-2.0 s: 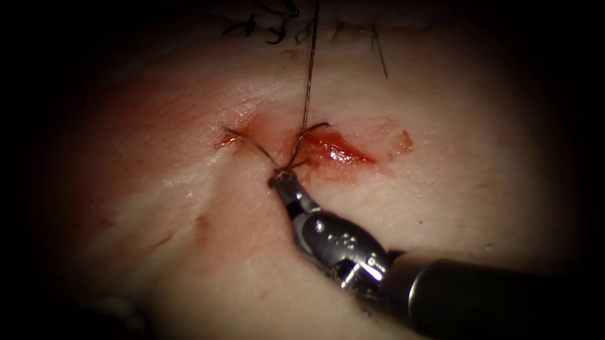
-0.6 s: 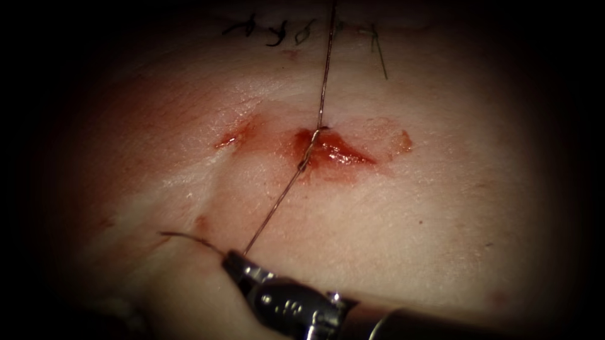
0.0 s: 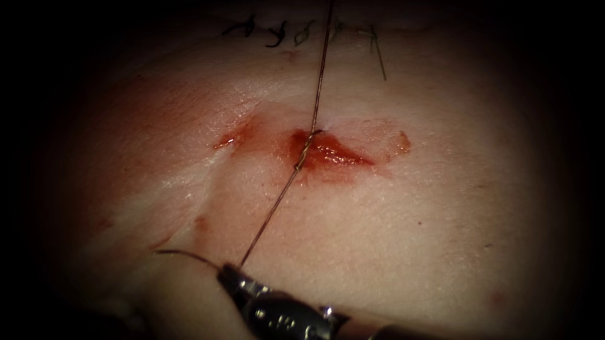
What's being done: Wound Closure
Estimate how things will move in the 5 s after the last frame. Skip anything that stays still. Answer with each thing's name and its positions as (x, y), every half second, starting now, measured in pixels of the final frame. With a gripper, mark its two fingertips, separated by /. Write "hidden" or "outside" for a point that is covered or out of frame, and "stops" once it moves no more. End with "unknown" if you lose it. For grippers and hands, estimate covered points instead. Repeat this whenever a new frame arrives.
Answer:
curved suture needle: hidden hidden hidden hidden hidden (241, 9) (188, 42) (177, 69) (179, 94) (184, 109) (185, 109)
dark suture thread: (299, 165) (299, 164) (303, 168) (307, 169) (311, 165) (316, 161) (323, 133) (317, 123) (299, 150) (299, 165) (299, 161)
left gripper: outside outside outside outside outside outside outside (199, 21)/(200, 28) (199, 110)/(202, 120) (249, 163)/(252, 173) (271, 151)/(273, 158)
right gripper: (228, 264)/(218, 274) (228, 269)/(218, 278) (224, 274)/(215, 283) (234, 278)/(221, 294) (263, 282)/(241, 314) (292, 285)/(261, 334) (320, 157)/(289, 206) (297, 98)/(270, 141) (301, 74)/(274, 115) (291, 48)/(267, 94) (279, 53)/(266, 102)

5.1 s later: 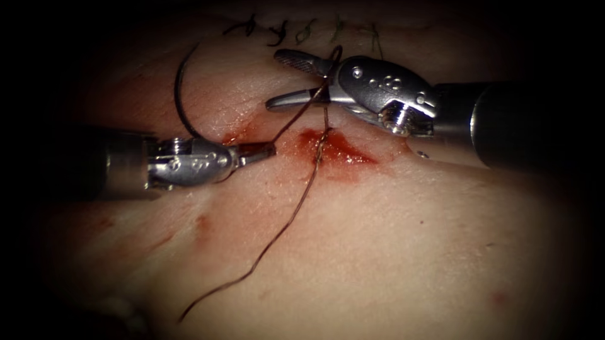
curved suture needle: (184, 109) (194, 179) (193, 184) (187, 194) (181, 204) (181, 205) (181, 206) (181, 209) (180, 213) (176, 227) (180, 256)
dark suture thread: (300, 160) (293, 178) (290, 187) (285, 199) (280, 207) (275, 207) (270, 207) (266, 203) (266, 193) (278, 180) (313, 170)
left gripper: (274, 145)/(276, 152) (283, 144)/(285, 151) (280, 149)/(281, 156) (269, 164)/(271, 172) (265, 177)/(266, 185) (262, 176)/(264, 184) (260, 175)/(261, 183) (256, 178)/(257, 186) (252, 187)/(253, 195) (244, 204)/(246, 212) (241, 236)/(243, 245)
right gripper: (276, 55)/(267, 105) (259, 92)/(260, 143) (247, 149)/(261, 201) (240, 210)/(261, 257) (235, 249)/(257, 287) (235, 261)/(251, 288) (235, 273)/(245, 289) (243, 264)/(249, 273) (261, 224)/(266, 233) (291, 175)/(295, 184) (332, 117)/(335, 127)

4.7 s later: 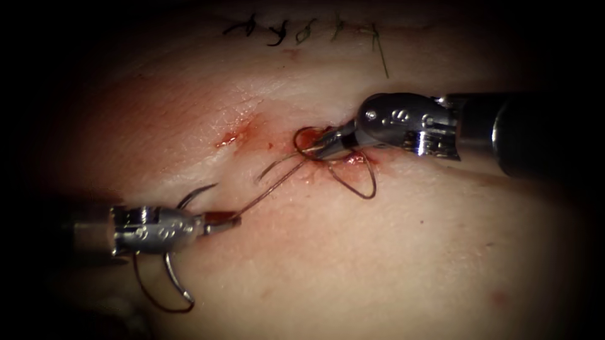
curved suture needle: (173, 238) (184, 267) (185, 269) (157, 274) (138, 279) (134, 282) (133, 282) (130, 281) (125, 279) (106, 272) (153, 201)
dark suture thread: (291, 173) (327, 168) (326, 158) (307, 161) (294, 164) (292, 165) (291, 165) (290, 162) (287, 158) stops
left gripper: (239, 214)/(241, 223) (243, 251)/(244, 260) (206, 277)/(208, 285) (162, 292)/(164, 300) (141, 306)/(144, 314) (148, 311)/(151, 319) (147, 312)/(150, 319) (138, 312)/(141, 319) (123, 310)/(127, 318) (100, 277)/(103, 286) (109, 204)/(112, 219)
right gripper: (310, 150)/(315, 158) (347, 95)/(349, 107) (367, 62)/(369, 72) (353, 49)/(354, 58) (352, 42)/(352, 51) (361, 42)/(361, 52) (369, 40)/(369, 50) (374, 40)/(373, 54) (374, 43)/(372, 63) (420, 25)/(411, 61) (396, 64)/(378, 107)

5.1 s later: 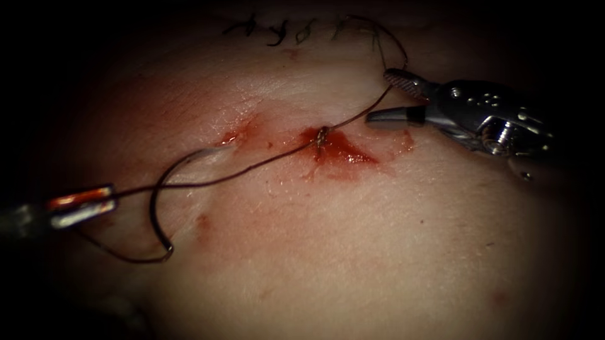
curved suture needle: (165, 183) (205, 151) (256, 79) (292, 91) (281, 125) (266, 148) (276, 149) (286, 146) (287, 144) (285, 143) (281, 144)
dark suture thread: (284, 155) (274, 135) (306, 107) (325, 116) (327, 131) (330, 129) (337, 118) (341, 110) (340, 111) (332, 112) (315, 112)
left gripper: (112, 188)/(115, 204) (182, 62)/(186, 80) (262, 10)/(266, 16) (334, 30)/(336, 37) (343, 78)/(344, 86) (335, 102)/(336, 111) (341, 99)/(342, 108) (347, 95)/(349, 104) (347, 99)/(347, 108) (329, 98)/(330, 108) (294, 88)/(296, 97)
right gripper: (387, 75)/(367, 118) (277, 85)/(257, 127) (268, 124)/(248, 167) (289, 137)/(268, 186) (309, 104)/(285, 155) (360, 69)/(324, 107) (387, 31)/(349, 59) (396, 6)/(357, 28) (387, 3)/(360, 19) (376, 17)/(366, 23) (363, 48)/(352, 56)

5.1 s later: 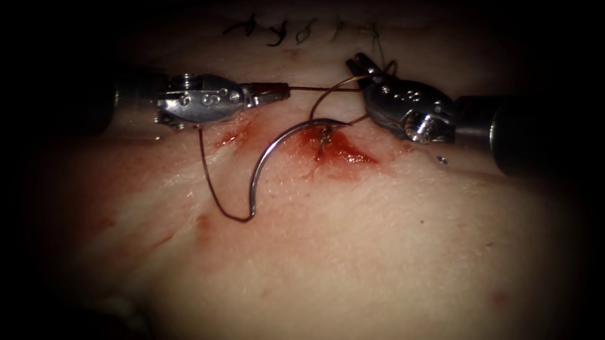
curved suture needle: (280, 144) (271, 133) (262, 115) (259, 67) (264, 30) (274, 15) (274, 13) (272, 14) (271, 16) (236, 38) (194, 65)
dark suture thread: (312, 112) (304, 106) (305, 94) (304, 115) (306, 134) (313, 148) (317, 153) (319, 155) (321, 156) (314, 147) (306, 135)
left gripper: (287, 86)/(289, 94) (282, 51)/(284, 59) (268, 11)/(270, 19) outside outside outside outside outside outside outside outside
right gripper: (360, 55)/(349, 62) (328, 90)/(316, 98) (307, 127)/(296, 137) (277, 191)/(267, 203) (262, 252)/(254, 265) (281, 292)/(272, 305) (299, 304)/(290, 315) (299, 310)/(289, 322) (298, 317)/(288, 329) (330, 313)/(315, 333) (369, 308)/(349, 336)

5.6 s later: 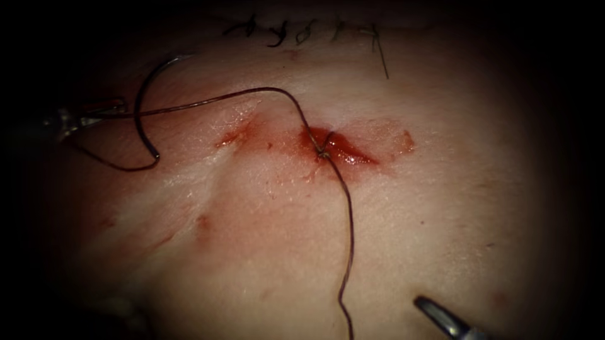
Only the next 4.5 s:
curved suture needle: (143, 98) (130, 105) (119, 114) (114, 120) (115, 122) (113, 129) (111, 131) (109, 135) (104, 144) (104, 142)
dark suture thread: (295, 121) (298, 129) (298, 136) (299, 139) (298, 138) (286, 137) (279, 148) (274, 159) (271, 164) (265, 129)
left gripper: (124, 100)/(127, 113) (100, 100)/(103, 113) (89, 97)/(92, 108) (84, 93)/(87, 104) (82, 94)/(84, 107) (77, 98)/(79, 111) (73, 99)/(76, 112) (69, 101)/(72, 116) (61, 110)/(65, 127) (98, 71)/(101, 82)
right gripper: (417, 300)/(389, 339) (465, 126)/(427, 188) (376, 74)/(344, 126) (301, 106)/(275, 152) (284, 110)/(263, 152) (267, 106)/(247, 147) (253, 113)/(241, 136) (249, 118)/(240, 139) (258, 118)/(240, 165) (405, 194)/(377, 255)

